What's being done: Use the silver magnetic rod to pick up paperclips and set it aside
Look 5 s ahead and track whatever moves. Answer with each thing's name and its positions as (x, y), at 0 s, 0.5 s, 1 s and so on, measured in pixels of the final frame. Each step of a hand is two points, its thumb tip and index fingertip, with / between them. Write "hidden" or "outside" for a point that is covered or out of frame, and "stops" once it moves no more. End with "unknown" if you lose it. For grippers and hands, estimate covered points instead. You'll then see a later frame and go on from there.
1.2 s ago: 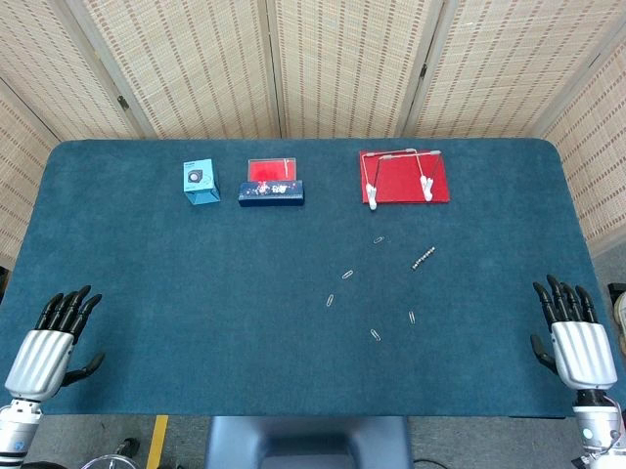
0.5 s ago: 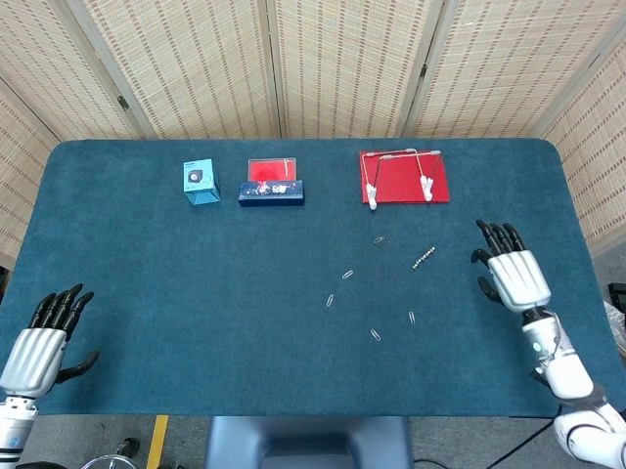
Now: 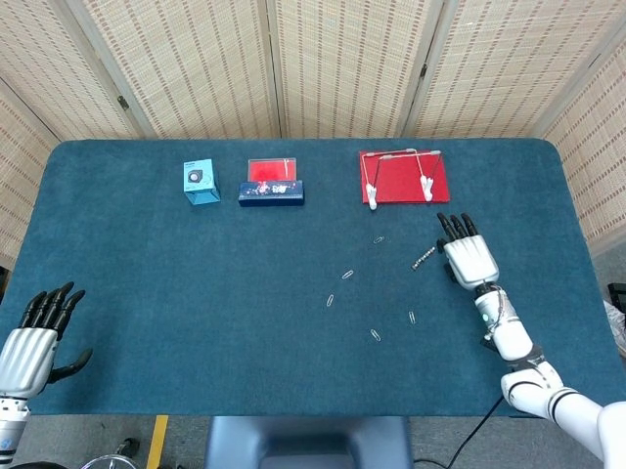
silver magnetic rod: (424, 258) (424, 258) (424, 258) (424, 258) (424, 259) (425, 257) (420, 251) (411, 244) (405, 235) (399, 234) (394, 234)
right robot hand: (445, 264)/(439, 249) (439, 253)/(435, 243) (430, 254)/(425, 246) (431, 253)/(427, 247) (431, 255)/(427, 250) (433, 253)/(430, 247) (431, 247)/(428, 241) (423, 242)/(421, 235) (416, 232)/(413, 226) (409, 232)/(406, 226) (404, 232)/(402, 226)

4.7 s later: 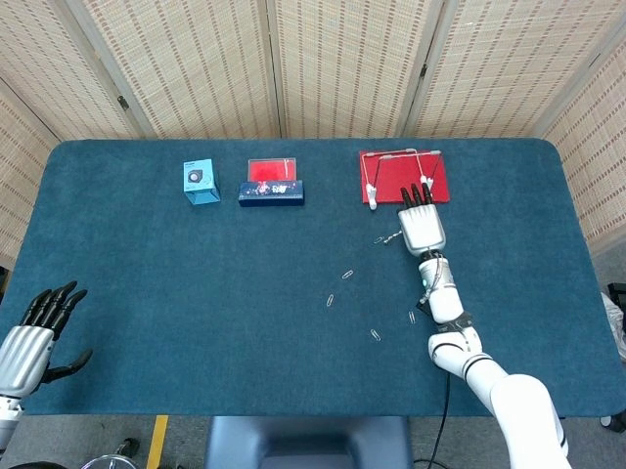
silver magnetic rod: (396, 234) (393, 234) (397, 231) (371, 245) (354, 260) (355, 259) (361, 255) (391, 250) (454, 274) (472, 288) (478, 299)
silver paperclip: (379, 239) (382, 242) (385, 238) (358, 254) (343, 270) (344, 268) (349, 263) (376, 255) (436, 276) (454, 289) (484, 315)
silver paperclip: (347, 275) (347, 275) (347, 275) (347, 275) (347, 275) (347, 273) (352, 266) (378, 256) (439, 277) (457, 290) (485, 317)
right robot hand: (406, 232)/(403, 227) (403, 232)/(401, 226) (410, 228)/(407, 222) (381, 242)/(379, 235) (363, 256)/(359, 250) (363, 257)/(358, 251) (367, 256)/(363, 250) (395, 254)/(393, 246) (461, 279)/(459, 270) (480, 292)/(478, 284) (482, 296)/(479, 244)

